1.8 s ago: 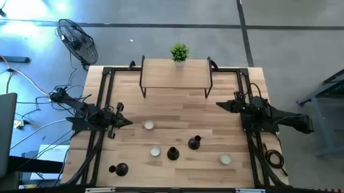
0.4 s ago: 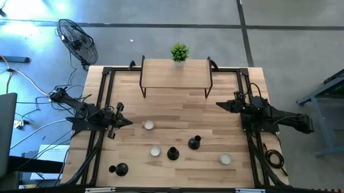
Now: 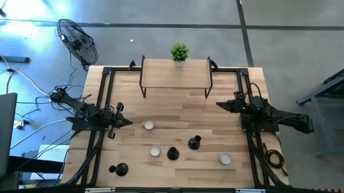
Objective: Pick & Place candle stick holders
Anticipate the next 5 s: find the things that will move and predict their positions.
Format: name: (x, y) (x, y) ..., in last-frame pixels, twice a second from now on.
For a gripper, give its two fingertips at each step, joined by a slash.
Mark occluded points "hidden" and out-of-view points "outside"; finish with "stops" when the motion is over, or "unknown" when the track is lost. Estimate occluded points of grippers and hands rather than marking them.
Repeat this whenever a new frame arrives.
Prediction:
robot's left gripper: (133, 124)/(133, 124) (133, 124)/(133, 124) (133, 124)/(133, 124) (133, 124)/(133, 124) (133, 122)/(133, 122) (131, 115)/(131, 115) (117, 95)/(117, 95) (126, 96)/(126, 102) (127, 94)/(127, 102) (127, 95)/(127, 103) (129, 97)/(129, 104)
robot's right gripper: (216, 103)/(216, 103) (216, 103)/(216, 103) (216, 103)/(216, 103) (216, 103)/(216, 103) (216, 100)/(216, 100) (224, 96)/(224, 96) (233, 87)/(233, 86) (216, 88)/(217, 81) (206, 112)/(205, 102) (201, 122)/(199, 111) (207, 128)/(204, 118)

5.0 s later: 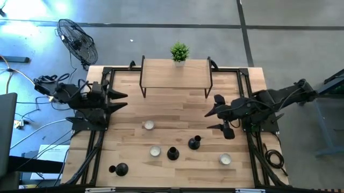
black candlestick holder: (195, 143) (195, 143) (195, 143) (195, 143) (195, 143) (195, 143) (195, 142) (193, 138) (190, 123) (193, 94) (199, 70)
robot's left gripper: (129, 97)/(129, 104) (137, 101)/(137, 109) (138, 111)/(137, 119) (137, 116)/(135, 124) stops
robot's right gripper: (207, 128)/(204, 118) (205, 140)/(202, 130) (200, 140)/(198, 131) (198, 143)/(197, 133) (197, 144)/(195, 135) (196, 143)/(195, 134) (196, 141)/(196, 136) (194, 137)/(194, 133) (189, 124)/(189, 119) (194, 95)/(196, 90) (202, 66)/(204, 62)

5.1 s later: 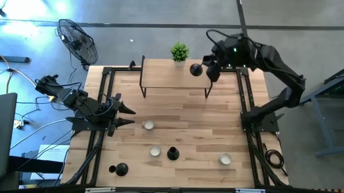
black candlestick holder: (200, 65) (198, 59) (196, 59) (194, 60) (194, 61) stops
robot's right gripper: (202, 63)/(204, 59) (197, 56)/(200, 52) (195, 54)/(198, 51) (193, 56)/(196, 53) (193, 56)/(196, 53) (193, 58)/(196, 54) (193, 58)/(196, 54) (193, 59)/(197, 54) (193, 58)/(198, 53) (194, 58)/(198, 52) (203, 56)/(208, 51)

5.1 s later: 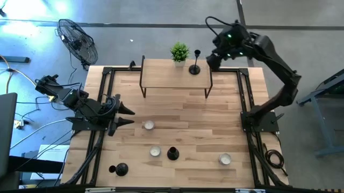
robot's left gripper: (135, 114)/(135, 121) (135, 107)/(136, 114) (131, 105)/(134, 115) (131, 110)/(133, 122) (134, 113)/(137, 125) (137, 118)/(137, 131) (146, 116)/(145, 128) (149, 118)/(148, 129) (151, 118)/(150, 130) stops
robot's right gripper: (206, 59)/(211, 53) (214, 69)/(219, 63) (214, 75)/(219, 69) (213, 85)/(218, 79) (202, 103)/(206, 96) (198, 116)/(203, 109) (199, 125)/(203, 118) (201, 131)/(204, 122) (204, 132)/(206, 123) stops

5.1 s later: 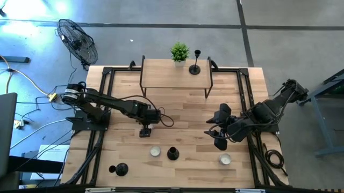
glass tealight holder: (149, 125) (149, 125) (149, 125) (150, 124) (152, 120) (154, 116) (153, 99) (149, 70) hidden hidden hidden
robot's left gripper: (150, 119)/(150, 130) (150, 120)/(149, 131) (150, 120)/(149, 131) (150, 120)/(150, 129) (145, 120)/(146, 130) (153, 112)/(154, 122) (151, 91)/(153, 102) (147, 68)/(152, 77) (152, 65)/(157, 72) (150, 59)/(155, 65) (151, 63)/(156, 69)
robot's right gripper: (204, 132)/(206, 123) (205, 132)/(206, 123) (204, 132)/(206, 123) (204, 132)/(206, 122) (204, 132)/(206, 122) (202, 134)/(201, 123) (216, 138)/(213, 126) (220, 141)/(215, 129) (223, 137)/(218, 125) (220, 130)/(217, 118) (219, 126)/(217, 114)

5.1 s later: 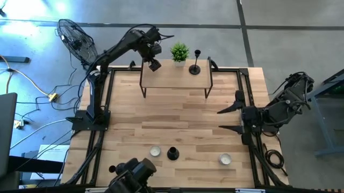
robot's left gripper: (151, 63)/(156, 69) (150, 64)/(154, 70) (150, 64)/(155, 71) (150, 64)/(156, 71) (150, 53)/(156, 61) (149, 59)/(154, 65) (150, 86)/(150, 96) (140, 119)/(142, 132) (122, 148)/(128, 160) (104, 159)/(115, 169) (109, 167)/(120, 175)
robot's right gripper: (219, 126)/(217, 114) (219, 126)/(217, 114) (219, 126)/(217, 114) (219, 126)/(217, 114) (219, 126)/(217, 114) (219, 126)/(217, 114) (220, 130)/(217, 118) (220, 132)/(217, 120) (214, 132)/(212, 120) (210, 137)/(208, 125) (206, 144)/(204, 132)

